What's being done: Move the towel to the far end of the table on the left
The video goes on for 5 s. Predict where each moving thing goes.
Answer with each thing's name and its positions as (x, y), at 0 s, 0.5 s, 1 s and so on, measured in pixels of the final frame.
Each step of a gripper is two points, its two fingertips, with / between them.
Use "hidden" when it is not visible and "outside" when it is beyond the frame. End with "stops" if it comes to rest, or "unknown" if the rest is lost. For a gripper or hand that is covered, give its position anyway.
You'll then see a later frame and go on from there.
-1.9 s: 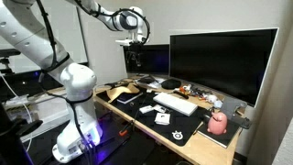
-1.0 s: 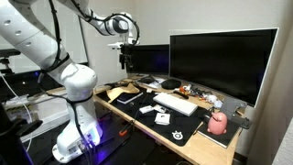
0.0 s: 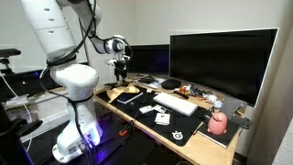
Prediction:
yellow towel: (121, 91) (121, 91) (121, 91) (121, 91) (121, 91) (121, 91) (121, 91) (120, 88) (114, 82) (116, 73) (113, 73)
gripper: (124, 83)/(118, 81) (125, 86)/(119, 85) (125, 88)/(119, 87) (125, 89)/(119, 89) (124, 91)/(119, 90) (123, 91)/(120, 91) (120, 89)/(120, 89) (119, 82)/(118, 82) (116, 72)/(116, 72) (114, 62)/(114, 62) (114, 62)/(113, 62)

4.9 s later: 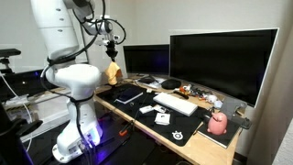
yellow towel: (113, 73) (114, 73) (114, 72) (116, 72) (119, 71) (122, 72) (123, 74) (124, 76) (125, 77) stops
gripper: (114, 62)/(113, 62) (113, 62)/(113, 62) (113, 62)/(113, 62) (114, 61)/(114, 61) (117, 61)/(117, 61) (121, 60)/(121, 60) (122, 65)/(122, 65) (123, 69)/(123, 69) (126, 71)/(126, 71) (127, 73)/(127, 73) (128, 74)/(128, 74)

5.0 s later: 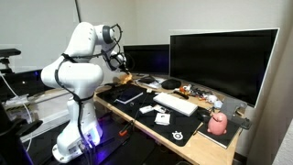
gripper: (128, 74)/(128, 74) (128, 75)/(128, 75) (129, 75)/(129, 75) (129, 76)/(129, 76) (130, 77)/(128, 76) (128, 78)/(123, 76) (124, 77)/(119, 76) (123, 79)/(121, 79) (122, 80)/(122, 80) (122, 79)/(122, 79) (123, 77)/(123, 77)

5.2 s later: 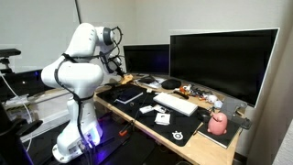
gripper: (123, 77)/(123, 77) (123, 77)/(123, 77) (128, 79)/(128, 79) (131, 81)/(131, 81) (130, 80)/(130, 80) (129, 78)/(129, 78) (127, 78)/(127, 78) stops

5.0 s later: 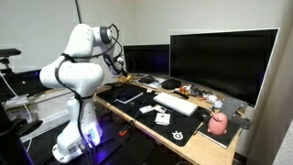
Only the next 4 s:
gripper: (127, 77)/(127, 77) (125, 77)/(125, 77) (125, 77)/(125, 77) (125, 77)/(125, 77) (125, 79)/(125, 79) (127, 78)/(127, 78) (125, 79)/(125, 79) (122, 81)/(122, 81) (124, 79)/(122, 79)

